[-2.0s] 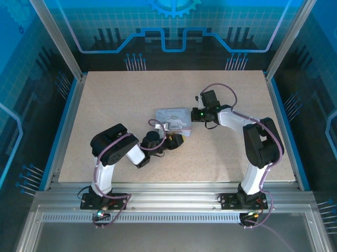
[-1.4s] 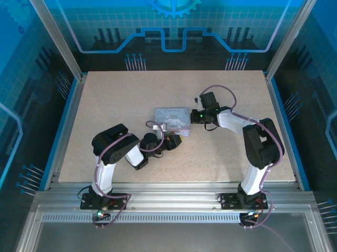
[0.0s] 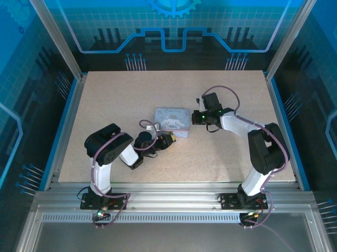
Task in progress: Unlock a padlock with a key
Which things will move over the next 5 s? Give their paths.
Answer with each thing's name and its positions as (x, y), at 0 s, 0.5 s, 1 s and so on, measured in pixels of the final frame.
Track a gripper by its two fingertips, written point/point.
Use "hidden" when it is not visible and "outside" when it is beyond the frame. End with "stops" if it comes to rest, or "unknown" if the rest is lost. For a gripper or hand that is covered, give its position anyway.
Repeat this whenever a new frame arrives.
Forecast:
light blue cartoon tin box: (173, 122) (175, 120) (177, 118) (178, 117) (178, 116) (178, 115) (177, 114) (177, 113) (177, 113) (177, 112) (174, 110)
small key with blue head: hidden (202, 123) (200, 129) (197, 132) (191, 131) (185, 131) (184, 130) (184, 129) (184, 129) (184, 128) (182, 126)
robot's left gripper: (172, 135)/(173, 135) (174, 133)/(175, 133) (180, 129)/(181, 128) (181, 127)/(182, 127) (182, 127)/(182, 126) (181, 126)/(182, 125) (181, 125)/(182, 124) (182, 123)/(182, 123) (182, 124)/(183, 123) (182, 122)/(182, 122) (180, 121)/(180, 121)
robot's right gripper: (193, 116)/(194, 116) (203, 121)/(203, 121) (202, 128)/(202, 128) (196, 132)/(196, 132) (190, 133)/(190, 133) (189, 133)/(189, 133) (188, 134)/(189, 134) (188, 134)/(188, 135) (188, 132)/(188, 132) (188, 130)/(188, 130) (185, 129)/(185, 129)

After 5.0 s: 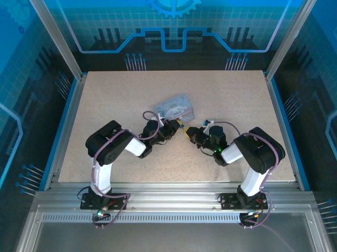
light blue cartoon tin box: (174, 110) (173, 109) (172, 108) (173, 109) (177, 113) (178, 117) stops
small brass padlock: (180, 122) (178, 121) (177, 120) (178, 121) (180, 125) (180, 129) (180, 131) (180, 131) (180, 131) hidden hidden
small key with blue head: (182, 126) (181, 124) (180, 123) (181, 124) (182, 129) (181, 133) (181, 136) (181, 136) (181, 136) hidden hidden
robot's left gripper: (180, 121)/(180, 121) (179, 120)/(180, 120) (178, 118)/(179, 118) (179, 119)/(179, 118) (181, 125)/(181, 125) (180, 130)/(180, 129) stops
robot's right gripper: (185, 129)/(185, 129) (183, 126)/(183, 126) (182, 124)/(182, 124) (183, 124)/(183, 124) (186, 129)/(187, 131) (196, 131)/(198, 134) (194, 136)/(198, 137) (186, 138)/(192, 137) (181, 138)/(188, 136) (179, 138)/(184, 136) (180, 137)/(183, 137)

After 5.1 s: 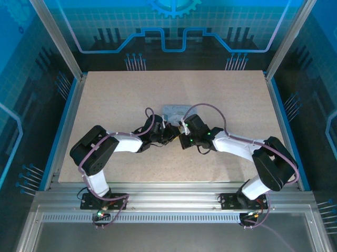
robot's left gripper: (179, 130)/(180, 130) (179, 131)/(180, 130) (174, 132)/(179, 129) (166, 133)/(170, 129) (159, 130)/(166, 126) (153, 126)/(162, 122) (155, 122)/(165, 118) (157, 120)/(166, 116) (158, 121)/(167, 117) (158, 121)/(167, 117) (155, 124)/(164, 120)

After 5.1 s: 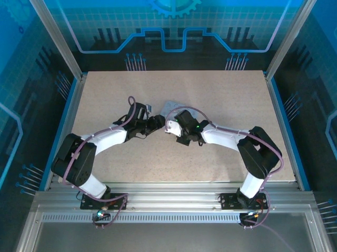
robot's left gripper: (155, 125)/(164, 121) (151, 126)/(161, 122) (149, 133)/(158, 128) (148, 134)/(157, 130) (148, 135)/(157, 130) (147, 136)/(156, 131) (149, 141)/(158, 137) (150, 143)/(159, 139) (150, 143)/(159, 139) (149, 143)/(159, 139) (146, 142)/(157, 137)
robot's right gripper: (179, 132)/(179, 132) (176, 131)/(176, 131) (175, 130)/(175, 130) (175, 129)/(175, 129) (168, 127)/(168, 127) (171, 128)/(171, 128) (179, 126)/(179, 126) (203, 116)/(204, 116) (221, 117)/(221, 117) (223, 122)/(224, 121) (218, 118)/(229, 115)

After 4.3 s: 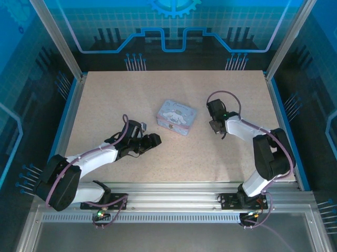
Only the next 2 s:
robot's left gripper: (150, 143)/(159, 139) (148, 143)/(158, 139) (139, 134)/(153, 128) (118, 115)/(137, 112) (102, 120)/(121, 117)
robot's right gripper: (223, 121)/(224, 121) (220, 120)/(227, 118) (212, 120)/(232, 117) (225, 117)/(246, 119) (228, 119)/(247, 121)

